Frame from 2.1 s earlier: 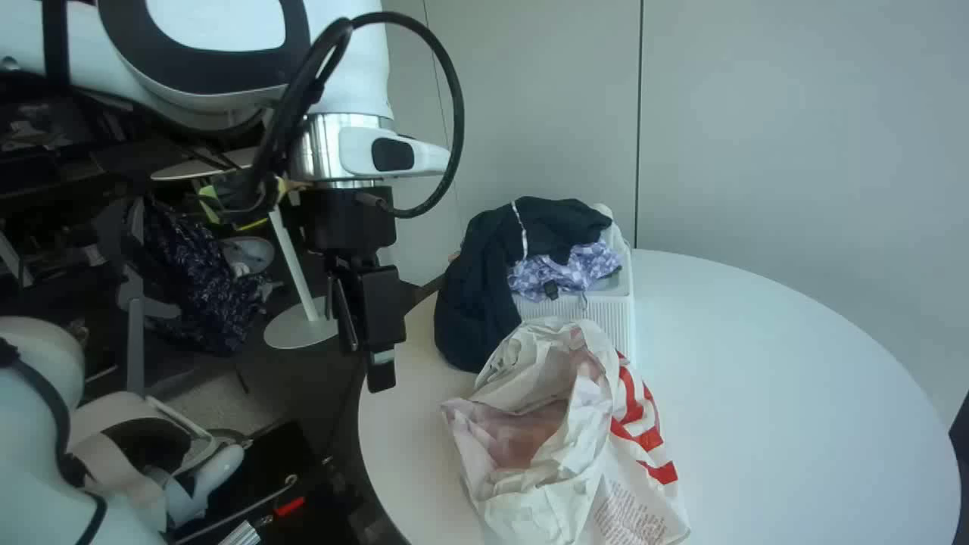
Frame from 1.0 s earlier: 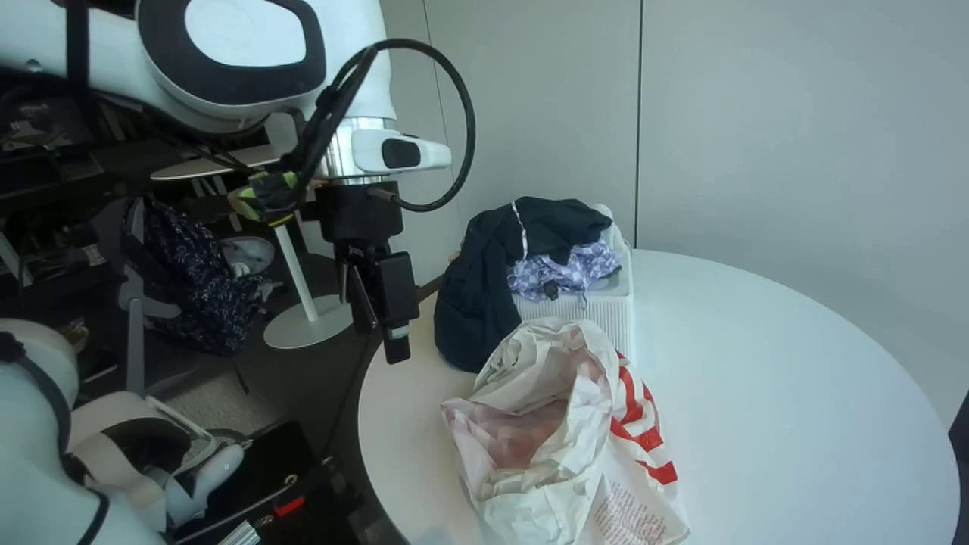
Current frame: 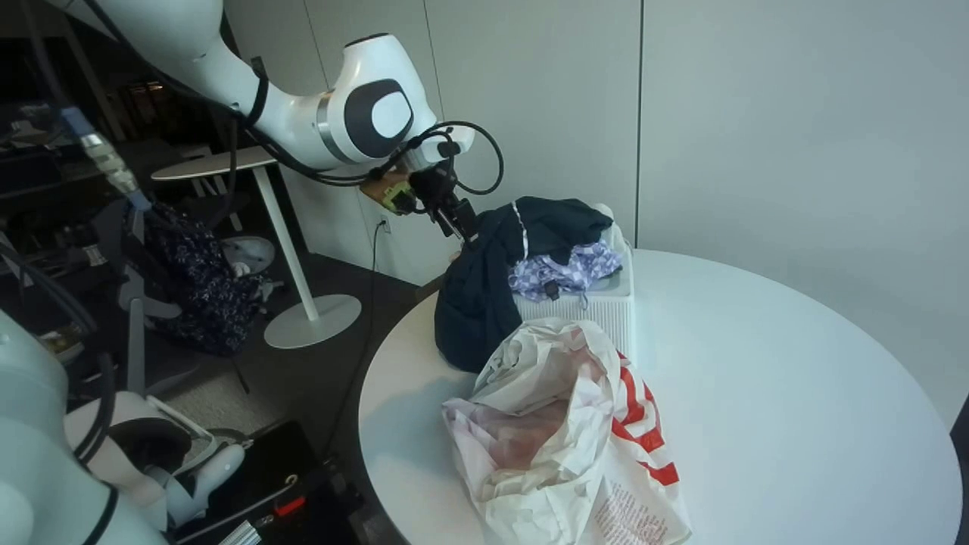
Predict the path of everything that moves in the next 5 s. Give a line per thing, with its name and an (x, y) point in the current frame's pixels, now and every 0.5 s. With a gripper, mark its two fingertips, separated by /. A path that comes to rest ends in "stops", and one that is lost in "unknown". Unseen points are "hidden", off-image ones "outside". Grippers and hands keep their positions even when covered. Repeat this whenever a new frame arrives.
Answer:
gripper: (484, 250)/(459, 236) (497, 245)/(473, 234) (512, 256)/(491, 246) (503, 259)/(496, 255) (500, 245)/(496, 243) (494, 205)/(490, 203) (495, 245)/(478, 240) (514, 255)/(487, 250) (502, 265)/(479, 256) (498, 273)/(485, 268) (482, 273)/(480, 272)

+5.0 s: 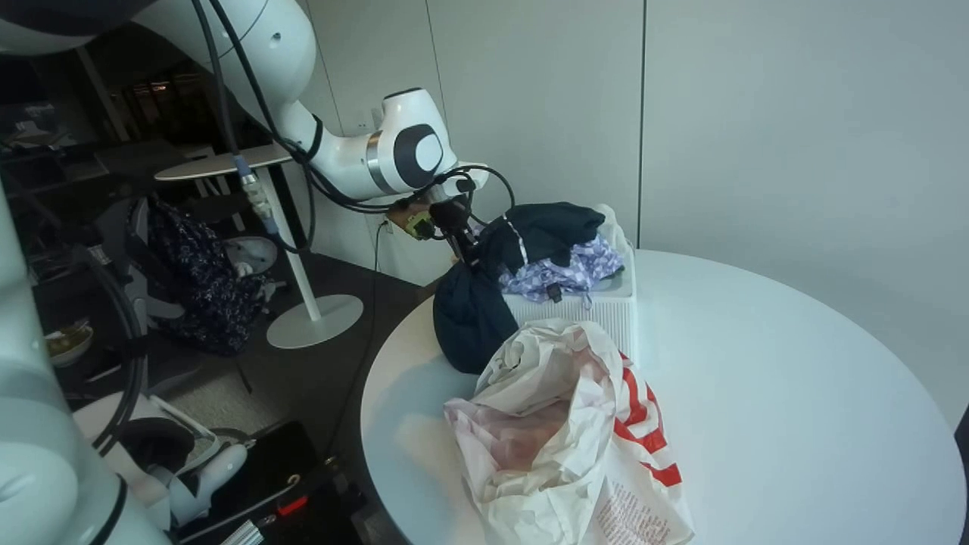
dark navy garment: (501, 279) (506, 250) (512, 221) (503, 173) (512, 179) (522, 249) (528, 308) (543, 325) (551, 354) (545, 376) (539, 394)
gripper: (482, 273)/(480, 272) (495, 217)/(493, 215) (501, 145)/(499, 143) (487, 80)/(486, 78) (486, 63)/(486, 60) (501, 134)/(502, 130) (517, 213)/(518, 209) (538, 236)/(538, 231) (541, 279)/(541, 274) (521, 314)/(521, 309) (485, 371)/(486, 366)

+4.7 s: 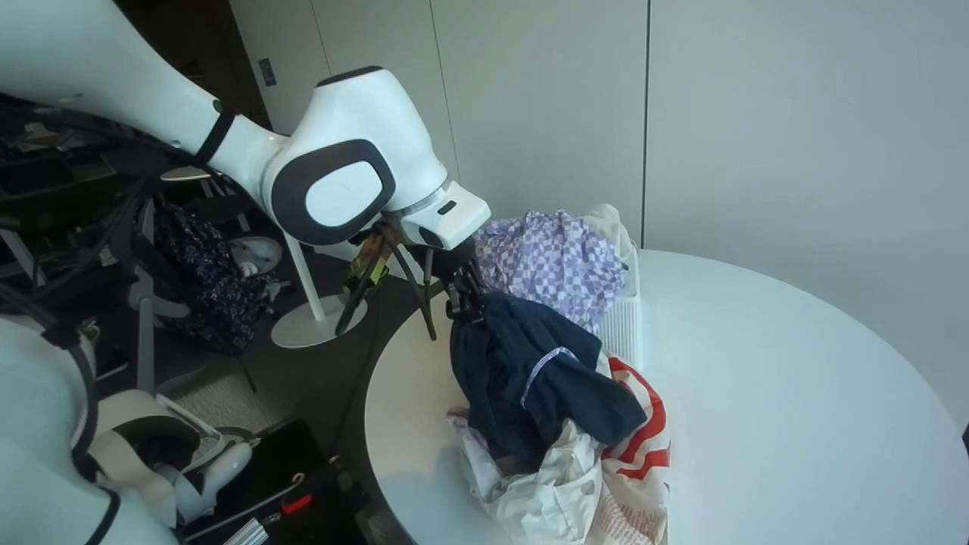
dark navy garment: (538, 383) (541, 403) (549, 412) (556, 413) (560, 407) (562, 403) (562, 403) (562, 403) (562, 403) (559, 403) (548, 403)
gripper: (490, 328)/(490, 323) (495, 403)/(496, 398) (540, 432)/(540, 427) (560, 449)/(559, 445) (558, 435)/(558, 415) (556, 382)/(554, 349) (604, 384)/(600, 350) (633, 397)/(630, 360) (633, 400)/(633, 363) (619, 406)/(620, 379) (605, 390)/(605, 384)

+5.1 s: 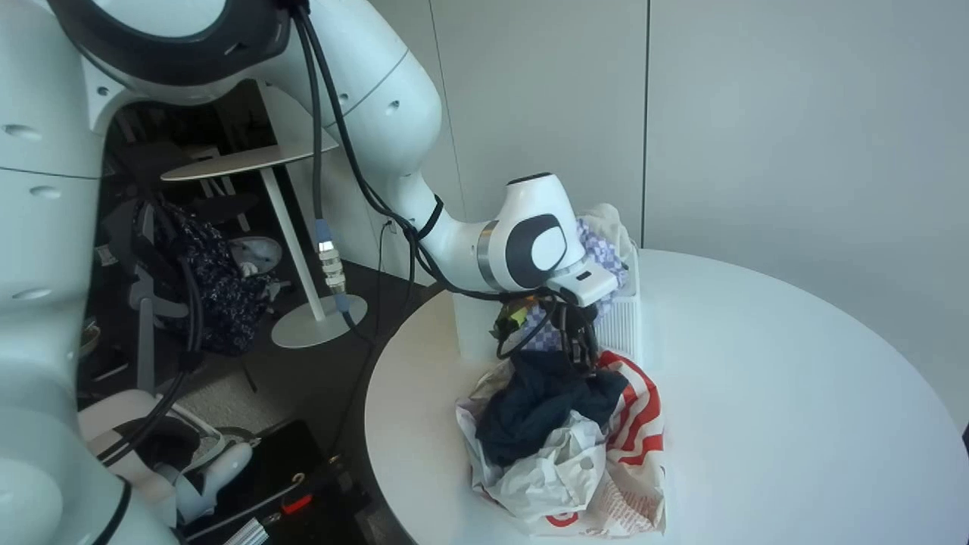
dark navy garment: (544, 403) (522, 396) (500, 391) (510, 401) (513, 408) stops
gripper: (600, 387)/(600, 385) (568, 364)/(569, 362) (528, 342)/(528, 340) (530, 376)/(531, 373) (497, 391)/(497, 388) (521, 432)/(521, 429) (512, 427)/(511, 411) (503, 436)/(506, 402) (511, 469)/(514, 430) (519, 467)/(524, 423) (516, 481)/(522, 434)

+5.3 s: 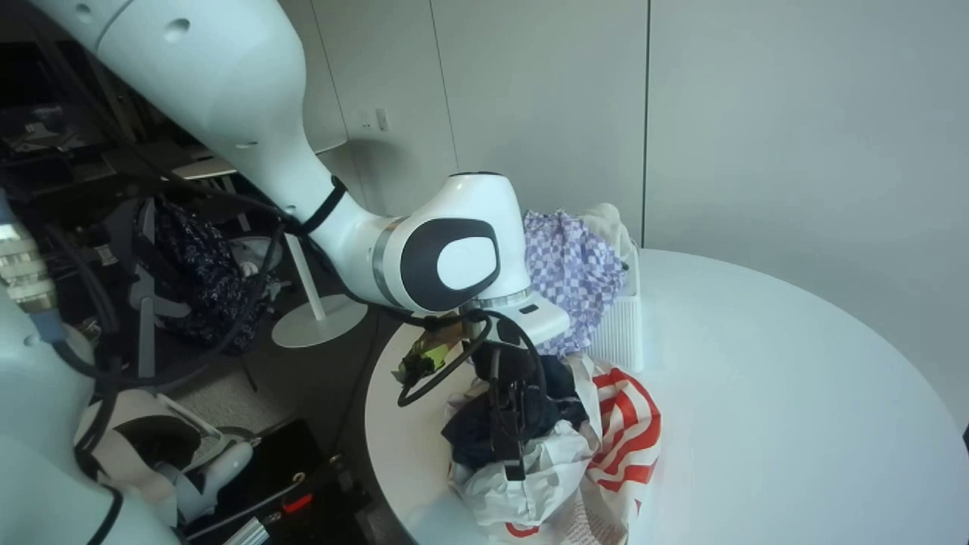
dark navy garment: (512, 412) (512, 412) (512, 412) (512, 412) (512, 413) (513, 416) (526, 417) (544, 421) (562, 413) (573, 405) (573, 407)
white and red plastic bag: (557, 459) (557, 459) (557, 459) (557, 459) (557, 459) (562, 466) (584, 468) (617, 457) (625, 417) (630, 386) (628, 386)
gripper: (523, 480)/(525, 435) (540, 496)/(538, 452) (548, 474)/(541, 434) (564, 490)/(554, 450) (561, 486)/(556, 466) (554, 485)/(554, 484) (573, 455)/(573, 454) (589, 399)/(591, 397) (602, 317)/(602, 317) (604, 294)/(604, 294) (607, 303)/(607, 303)

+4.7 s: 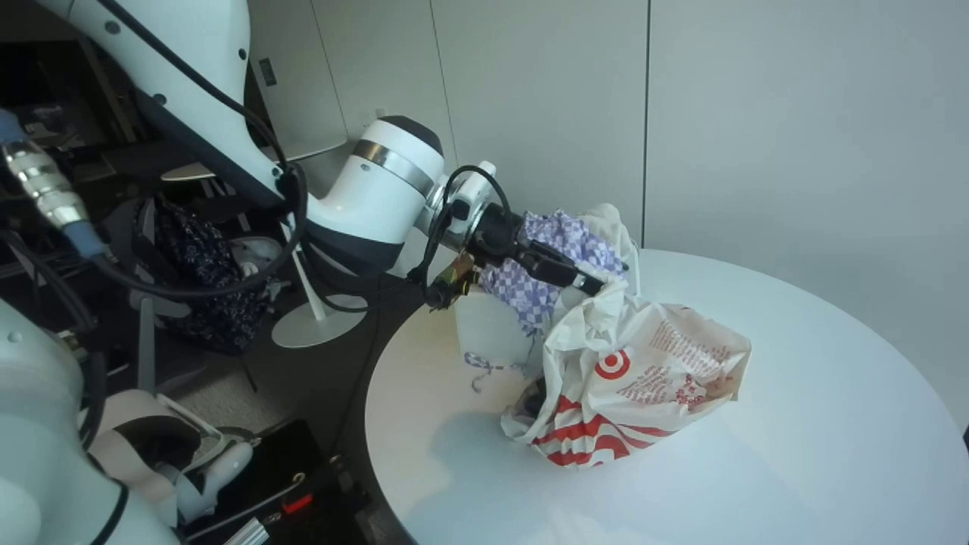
dark navy garment: (572, 401) (574, 413) (577, 421) stops
white and red plastic bag: (627, 380) (630, 390) (639, 410) (652, 432) (655, 438) stops
gripper: (604, 289)/(603, 288) (615, 318)/(614, 315) (583, 326)/(577, 300) (577, 300)/(564, 261) (548, 251)/(530, 222) (525, 228)/(504, 207) (526, 252)/(504, 233) (544, 268)/(522, 252) (526, 270)/(518, 264) (530, 241)/(526, 239) (532, 188)/(528, 186)

